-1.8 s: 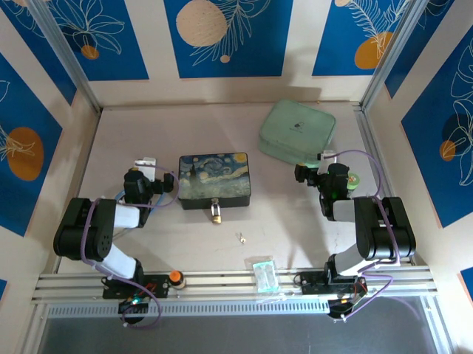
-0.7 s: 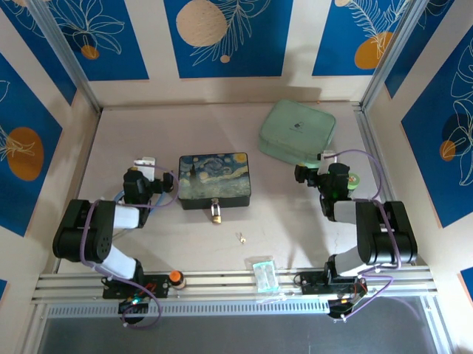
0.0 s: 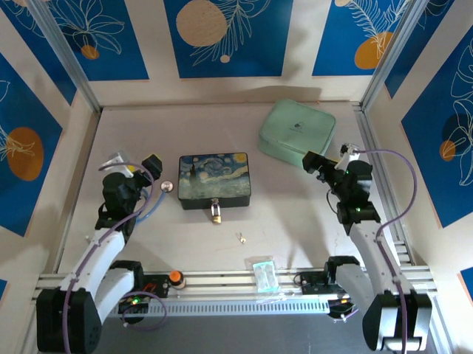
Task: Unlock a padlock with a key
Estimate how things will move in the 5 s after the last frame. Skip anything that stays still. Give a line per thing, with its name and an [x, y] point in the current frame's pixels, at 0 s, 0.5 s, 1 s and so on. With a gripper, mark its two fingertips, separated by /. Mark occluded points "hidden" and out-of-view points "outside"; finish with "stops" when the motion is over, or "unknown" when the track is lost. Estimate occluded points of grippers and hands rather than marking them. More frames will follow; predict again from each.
small metal key: [242, 238] [242, 238] [242, 238] hidden hidden hidden [242, 226] [233, 226] [233, 224] [230, 221] [227, 218]
left gripper: [160, 160]/[156, 156] [184, 184]/[182, 180] [209, 207]/[208, 203] [214, 212]/[213, 207] [216, 210]/[215, 205] [217, 209]/[216, 204] [226, 211]/[225, 206] [231, 210]/[228, 206] [229, 214]/[227, 210] [227, 213]/[224, 209] [226, 212]/[222, 206]
right gripper: [305, 158]/[307, 154] [276, 197]/[277, 192] [248, 235]/[247, 231] [238, 244]/[240, 236] [238, 244]/[242, 237] [240, 241]/[243, 239] [242, 229]/[244, 228] [234, 229]/[236, 228] [234, 227]/[236, 225] [231, 225]/[233, 222] [228, 223]/[229, 220]

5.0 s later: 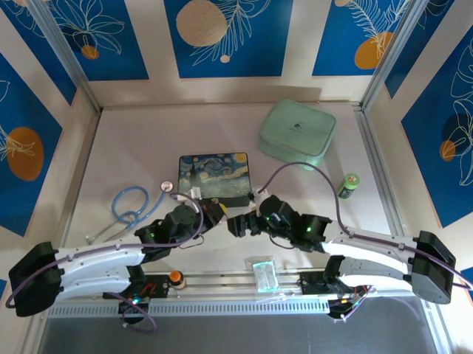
small metal key: [227, 218] [223, 213] [219, 207] [216, 202] [222, 203] [228, 204] [237, 209] [241, 212] [242, 214] [241, 217] [241, 219]
left gripper: [226, 212]/[222, 206] [223, 207]/[220, 201] [220, 203]/[217, 196] [217, 198]/[214, 192] [220, 203]/[217, 195] [224, 208]/[221, 199] [225, 220]/[219, 212] [224, 222]/[214, 216] [223, 221]/[214, 216] [225, 218]/[219, 216] [229, 217]/[224, 213]
right gripper: [228, 223]/[229, 220] [224, 217]/[225, 214] [220, 211]/[221, 208] [217, 205]/[217, 203] [223, 206]/[223, 204] [229, 208]/[229, 206] [238, 212]/[238, 210] [241, 215]/[242, 212] [241, 217]/[242, 215] [241, 219]/[242, 217] [240, 221]/[241, 219]

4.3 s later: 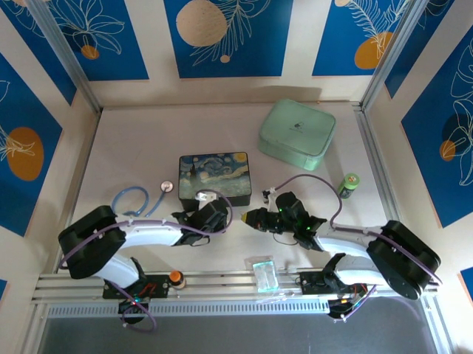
left gripper: [223, 219]/[217, 217] [227, 218]/[222, 214] [231, 216]/[227, 212] [233, 215]/[229, 211] [231, 216]/[229, 211] [231, 215]/[228, 210] [233, 213]/[230, 208] [234, 211]/[231, 206] stops

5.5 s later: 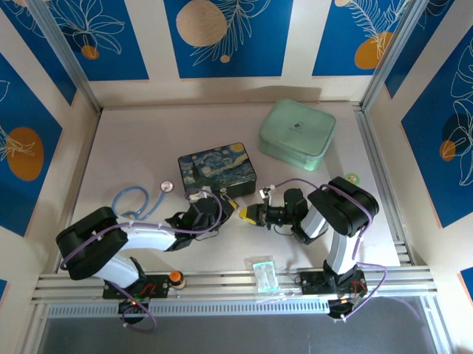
Starry Night tin box: [217, 173] [220, 172] [223, 172] [226, 174] [228, 175] [228, 175] [228, 175] [228, 175] [228, 176] [232, 181] [231, 182]
brass padlock: [232, 203] [235, 201] [236, 200] [238, 202] [239, 204] [239, 203] [239, 202] [239, 204] [239, 206] [241, 210] [238, 212]
small metal key: [239, 212] [242, 210] [243, 208] [245, 210] [246, 213] [247, 213] [246, 213] [247, 214] [248, 215] [249, 218] [246, 221]
left gripper: [237, 208]/[234, 203] [239, 207]/[237, 201] [241, 205]/[239, 200] [243, 207]/[240, 202] [244, 210]/[241, 204] [244, 209]/[241, 204] [244, 208]/[241, 202] [244, 209]/[242, 204] [245, 212]/[242, 206] [246, 216]/[243, 211] [244, 218]/[241, 213]
right gripper: [239, 215]/[241, 212] [242, 213]/[243, 210] [242, 211]/[245, 208] [243, 213]/[246, 209] [245, 216]/[248, 213] [246, 218]/[248, 214] [245, 218]/[248, 214] [247, 218]/[249, 214] [248, 217]/[250, 213] [260, 221]/[249, 208] [257, 226]/[247, 214]

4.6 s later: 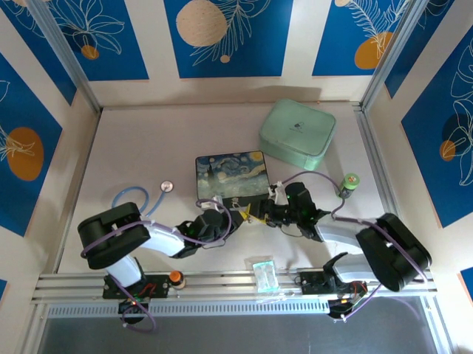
Starry Night tin box: [233, 181] [231, 183] [229, 184] [227, 185] [226, 185] [225, 184] [226, 182] [227, 182] [226, 183] [224, 183] [221, 183]
brass padlock: [241, 211] [238, 213] [235, 215] [232, 216] [231, 215] [231, 214] [232, 213] [233, 212] [232, 214] [228, 215] [223, 218]
small metal key: [249, 219] [245, 221] [242, 223] [239, 225] [238, 224] [237, 223] [239, 222] [240, 221] [240, 223] [235, 225] [229, 226]
left gripper: [247, 217]/[243, 212] [243, 219]/[240, 214] [239, 221]/[237, 215] [236, 222]/[234, 217] [236, 221]/[233, 216] [235, 221]/[233, 215] [237, 219]/[235, 214] [238, 219]/[236, 213] [237, 220]/[235, 215] [233, 221]/[231, 216] [227, 223]/[226, 218]
right gripper: [262, 222]/[248, 207] [256, 227]/[247, 215] [249, 232]/[246, 223] [243, 235]/[245, 229] [240, 231]/[242, 226] [237, 226]/[239, 223] [238, 224]/[241, 220] [240, 223]/[243, 220] [245, 224]/[248, 220] [250, 216]/[252, 212] [250, 206]/[251, 201]

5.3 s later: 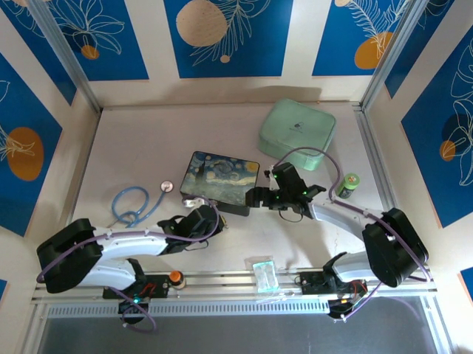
brass padlock: [220, 219] hidden hidden hidden hidden hidden hidden [202, 208] hidden hidden hidden
left gripper: [224, 223]/[223, 218] [221, 224]/[220, 219] [222, 225]/[221, 220] [223, 224]/[222, 219] [222, 222]/[221, 217] [219, 219]/[218, 214] [211, 216]/[210, 211] [204, 212]/[201, 208] [207, 215]/[204, 211] [211, 215]/[208, 211] [211, 215]/[208, 211]

